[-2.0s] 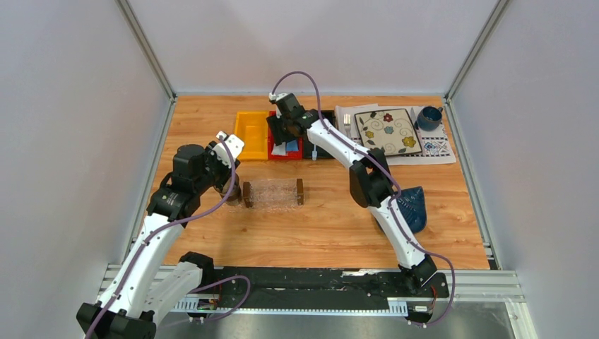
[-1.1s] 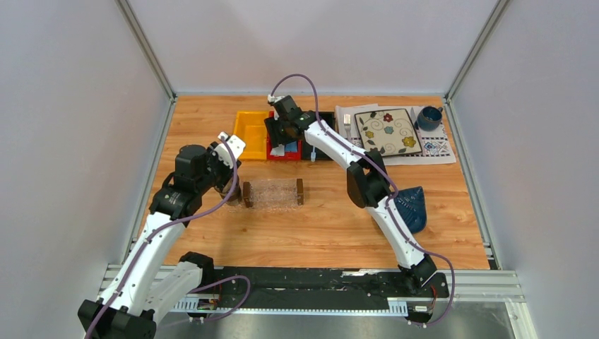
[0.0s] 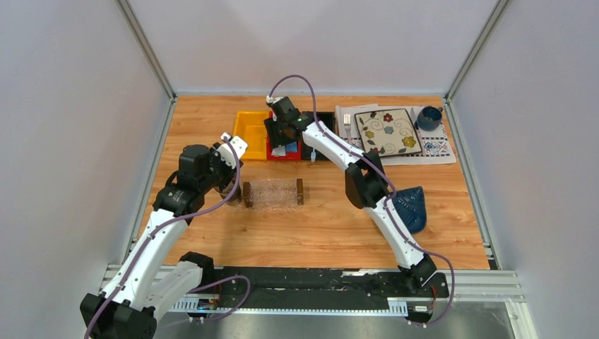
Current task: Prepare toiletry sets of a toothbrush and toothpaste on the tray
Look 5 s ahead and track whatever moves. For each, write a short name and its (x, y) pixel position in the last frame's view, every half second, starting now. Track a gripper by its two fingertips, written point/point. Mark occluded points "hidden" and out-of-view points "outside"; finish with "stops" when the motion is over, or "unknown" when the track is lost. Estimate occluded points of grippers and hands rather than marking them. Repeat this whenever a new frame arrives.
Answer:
robot's right gripper: (274, 145)/(286, 141) (277, 144)/(286, 141) (280, 142)/(286, 141) (283, 141)/(287, 140) (288, 136)/(288, 136) (284, 141)/(293, 139) (282, 145)/(292, 142) (277, 147)/(286, 145) (275, 147)/(286, 144) stops

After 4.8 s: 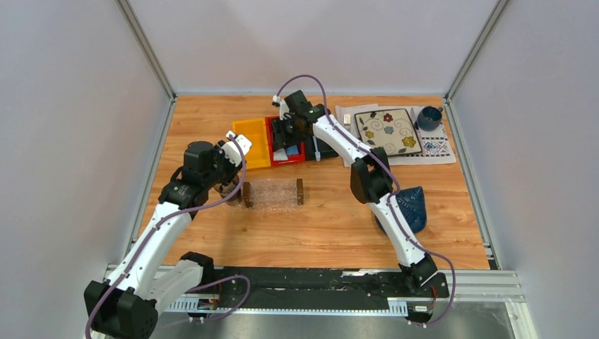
white toothpaste tube: (279, 146) (279, 146) (280, 146) (281, 145) (284, 144) (289, 142) (290, 138) (296, 131) (301, 130) (307, 126) (308, 128)
robot's left gripper: (227, 158)/(237, 166) (227, 159)/(237, 167) (228, 159)/(237, 167) (228, 158)/(237, 166) (228, 157)/(237, 166) (228, 151)/(238, 159) (232, 133)/(242, 141) (230, 140)/(241, 145) (233, 148)/(244, 151) (238, 141)/(243, 142) (236, 139)/(243, 140)
robot's right gripper: (274, 151)/(283, 149) (275, 151)/(285, 148) (279, 150)/(286, 148) (283, 148)/(286, 147) (286, 147)/(288, 146) (291, 145)/(293, 144) (290, 140)/(292, 139) (296, 131)/(298, 130) (301, 132)/(303, 131) (307, 127)/(309, 126) (309, 129)/(311, 129)

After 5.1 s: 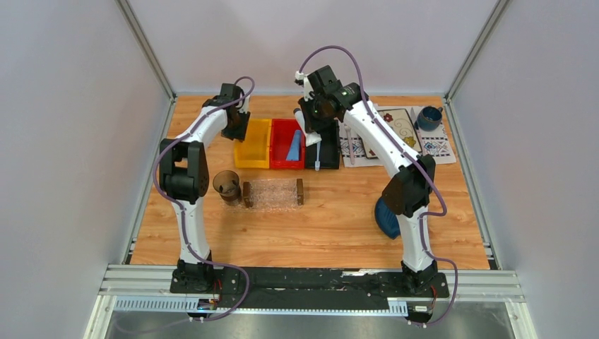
white toothpaste tube: (308, 129) (309, 133) (307, 147) (306, 162) (305, 174) (305, 181) (304, 183) (296, 186) (288, 175) stops
robot's left gripper: (234, 139)/(242, 140) (225, 118)/(239, 121) (230, 122)/(244, 133) (257, 138)/(266, 158) (272, 158)/(274, 181) (279, 162)/(279, 185) (282, 170)/(282, 180) (276, 178)/(277, 188) (278, 178)/(280, 187) (291, 193)/(290, 201) (292, 193)/(290, 201)
robot's right gripper: (308, 130)/(310, 129) (309, 131)/(311, 131) (308, 148)/(309, 148) (303, 170)/(304, 169) (301, 179)/(301, 178) (298, 182)/(299, 181) (299, 182)/(299, 181) (304, 173)/(309, 163) (327, 166)/(334, 142) (316, 176)/(317, 146) (298, 185)/(296, 154)

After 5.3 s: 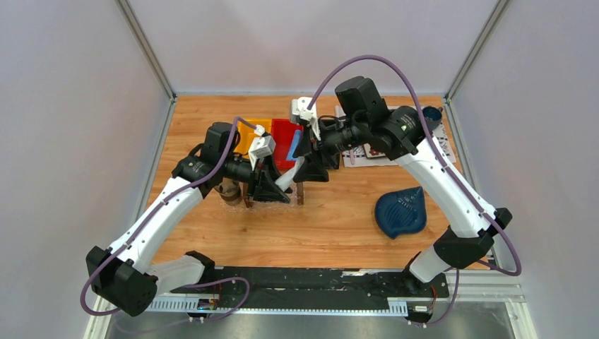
robot's left gripper: (292, 193)/(290, 200) (291, 193)/(289, 201) (289, 191)/(288, 200) (285, 182)/(286, 194) (283, 176)/(285, 185) (284, 177)/(285, 186) (286, 179)/(287, 188) (287, 182)/(287, 191) (287, 181)/(288, 190) (274, 168)/(280, 186) (244, 167)/(254, 184)
robot's right gripper: (294, 179)/(293, 157) (291, 170)/(291, 168) (290, 169)/(290, 166) (289, 164)/(290, 161) (289, 161)/(290, 157) (290, 163)/(295, 148) (296, 167)/(297, 157) (297, 169)/(297, 164) (297, 167)/(297, 163) (297, 159)/(299, 156) (293, 156)/(295, 153)

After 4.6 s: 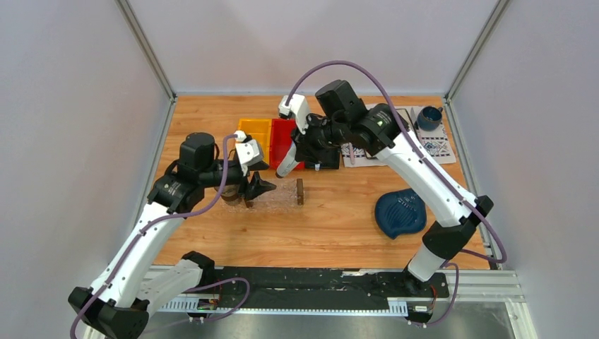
white toothpaste tube: (288, 162) (288, 164) (287, 165) (288, 172) (288, 177) (288, 178) stops
robot's left gripper: (270, 168)/(276, 186) (241, 170)/(251, 187) (228, 178)/(239, 194) (220, 177)/(233, 192) (218, 176)/(231, 190) (219, 176)/(231, 191) (219, 178)/(232, 193) stops
robot's right gripper: (297, 158)/(298, 155) (293, 156)/(294, 153) (291, 161)/(293, 159) (291, 169)/(293, 166) (291, 173)/(292, 170) (291, 173)/(292, 170) (290, 175)/(291, 172) (288, 175)/(290, 173) stops

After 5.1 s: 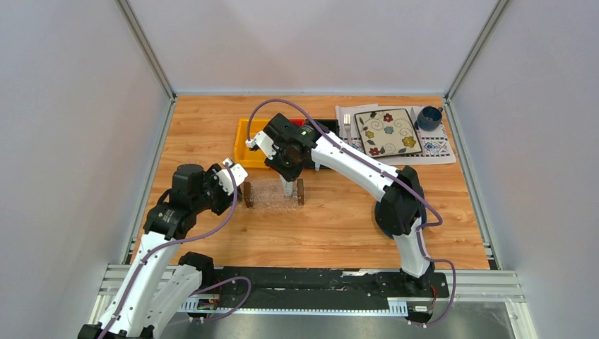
robot's left gripper: (220, 181)/(232, 196) (220, 182)/(232, 196) (221, 182)/(232, 197) (221, 182)/(233, 197) (221, 182)/(233, 197) (223, 183)/(234, 197) (224, 179)/(236, 194) (222, 173)/(236, 187) stops
robot's right gripper: (289, 180)/(290, 177) (288, 180)/(289, 178) (288, 181)/(289, 179) (288, 181)/(290, 177) (288, 186)/(294, 176) (285, 178)/(294, 161) (295, 138)/(308, 125) (289, 125)/(302, 117) (287, 134)/(298, 128) (284, 145)/(295, 138) (290, 152)/(300, 144)

